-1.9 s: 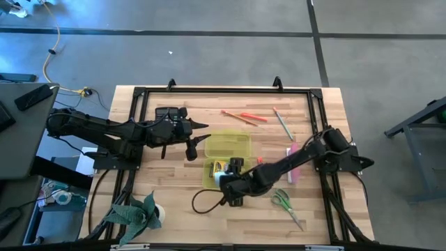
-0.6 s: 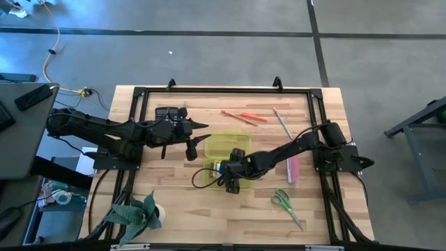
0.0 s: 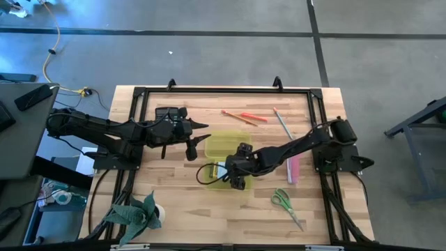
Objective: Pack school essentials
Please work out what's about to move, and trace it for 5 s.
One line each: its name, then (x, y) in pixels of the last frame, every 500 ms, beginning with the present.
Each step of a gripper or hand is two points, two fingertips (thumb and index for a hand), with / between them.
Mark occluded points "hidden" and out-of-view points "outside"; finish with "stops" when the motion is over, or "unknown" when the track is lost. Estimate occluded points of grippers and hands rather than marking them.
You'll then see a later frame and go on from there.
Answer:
robot's left gripper: (209, 126)/(211, 134) (209, 126)/(211, 134) (209, 126)/(211, 134) (209, 126)/(211, 134) (209, 127)/(211, 134) (207, 134)/(209, 142) stops
robot's right gripper: (230, 176)/(234, 157) (241, 165)/(249, 147) (257, 164)/(266, 147) (267, 171)/(279, 156) (263, 166)/(277, 155) (258, 164)/(270, 156) (257, 166)/(268, 158) (256, 167)/(266, 160) (258, 167)/(266, 162) (260, 165)/(266, 162) (262, 164)/(265, 162)

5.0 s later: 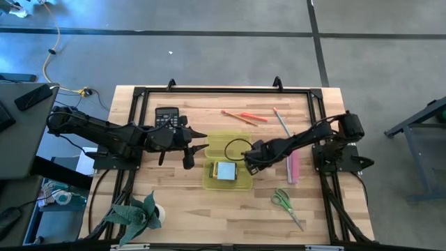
robot's left gripper: (208, 137)/(209, 145) (208, 136)/(209, 144) (208, 137)/(209, 144) (208, 137)/(209, 144) (208, 137)/(209, 144) (208, 137)/(209, 144) (207, 136)/(209, 144) (207, 128)/(209, 135) (204, 108)/(208, 118) (211, 92)/(215, 102) (219, 99)/(220, 109)
robot's right gripper: (262, 164)/(265, 162) (262, 164)/(265, 162) (258, 163)/(261, 161) (241, 174)/(244, 171) (242, 175)/(244, 172) (241, 176)/(245, 171) (241, 178)/(245, 172) stops

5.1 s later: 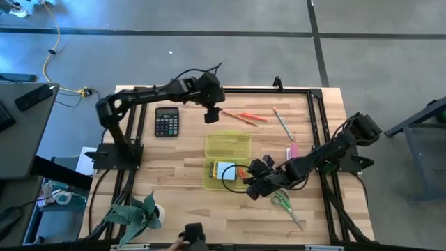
orange pencil: (240, 118) (240, 118) (240, 118) (240, 118) (240, 118) (240, 118) (240, 118) (240, 115) (240, 115) (238, 119) (240, 132)
human hand: (188, 243)/(183, 237) (185, 243)/(192, 231) (182, 239)/(191, 226) (180, 238)/(192, 223) (183, 238)/(193, 223) (180, 237)/(191, 222) (181, 238)/(193, 223) (184, 240)/(195, 225) (185, 241)/(196, 227) (187, 248)/(195, 238) outside
robot's left gripper: (220, 100)/(221, 109) (224, 106)/(223, 116) (222, 100)/(222, 109) (224, 102)/(224, 111) (225, 107)/(224, 115) (224, 109)/(223, 116) (224, 109)/(224, 115) (223, 114)/(223, 114) (223, 115)/(223, 115) (222, 118)/(222, 119) (223, 131)/(223, 132)
robot's right gripper: (244, 179)/(247, 172) (248, 171)/(251, 164) (252, 157)/(256, 151) (252, 156)/(257, 150) (252, 155)/(257, 149) (252, 154)/(257, 148) (252, 154)/(257, 148) (252, 154)/(257, 148) (252, 154)/(257, 148) (254, 158)/(258, 151) (256, 162)/(259, 155)

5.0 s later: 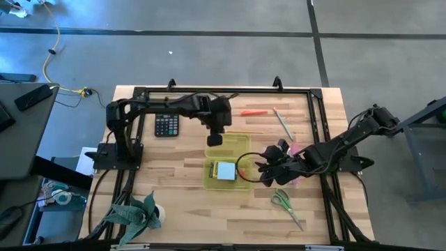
orange pencil: (240, 132) (233, 149) (228, 164) (227, 172) stops
robot's left gripper: (223, 131)/(223, 132) (215, 151)/(215, 151) (209, 170)/(209, 170) (209, 178)/(209, 179) (208, 181)/(209, 182) (210, 176)/(210, 177) (209, 176)/(210, 179) (208, 175)/(210, 181) (213, 176)/(214, 181) (201, 167)/(202, 172) (192, 167)/(193, 170)
robot's right gripper: (256, 162)/(259, 155) (258, 165)/(261, 158) (259, 162)/(262, 155) (259, 162)/(262, 154) (259, 162)/(262, 154) (259, 162)/(262, 154) (259, 162)/(262, 154) (259, 162)/(262, 154) (258, 162)/(261, 154) (251, 165)/(253, 156) (242, 169)/(243, 160)

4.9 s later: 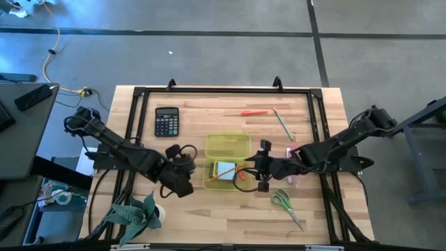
orange pencil: (224, 173) (224, 173) (224, 173) (225, 176) (227, 180) (228, 183) stops
robot's left gripper: (192, 168)/(193, 172) (194, 158)/(194, 161) (195, 144)/(195, 146) stops
robot's right gripper: (244, 169)/(244, 161) (236, 166)/(237, 158) (232, 162)/(232, 154) (235, 174)/(234, 166) (239, 184)/(237, 177) (239, 178)/(238, 170) (245, 149)/(245, 141) (260, 121)/(264, 114) (273, 124)/(278, 119) (279, 119)/(284, 115) (280, 123)/(285, 119)

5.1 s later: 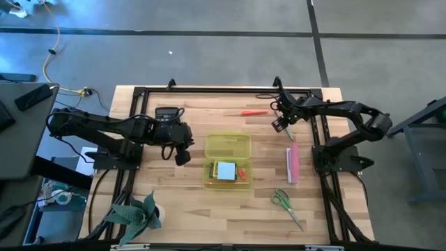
teal pencil: (284, 124) (284, 124) (282, 125) (268, 136) (255, 147) (241, 158) (229, 172) (229, 178) (229, 180) (225, 184) (225, 184)
robot's right gripper: (280, 124)/(285, 121) (281, 128)/(284, 126) (282, 127)/(282, 127) (278, 126)/(278, 126) (249, 140)/(249, 139) (233, 164)/(233, 163) (226, 173)/(226, 173) (227, 180)/(227, 180) (229, 181)/(229, 180) (229, 182)/(229, 176) (236, 169)/(237, 162)

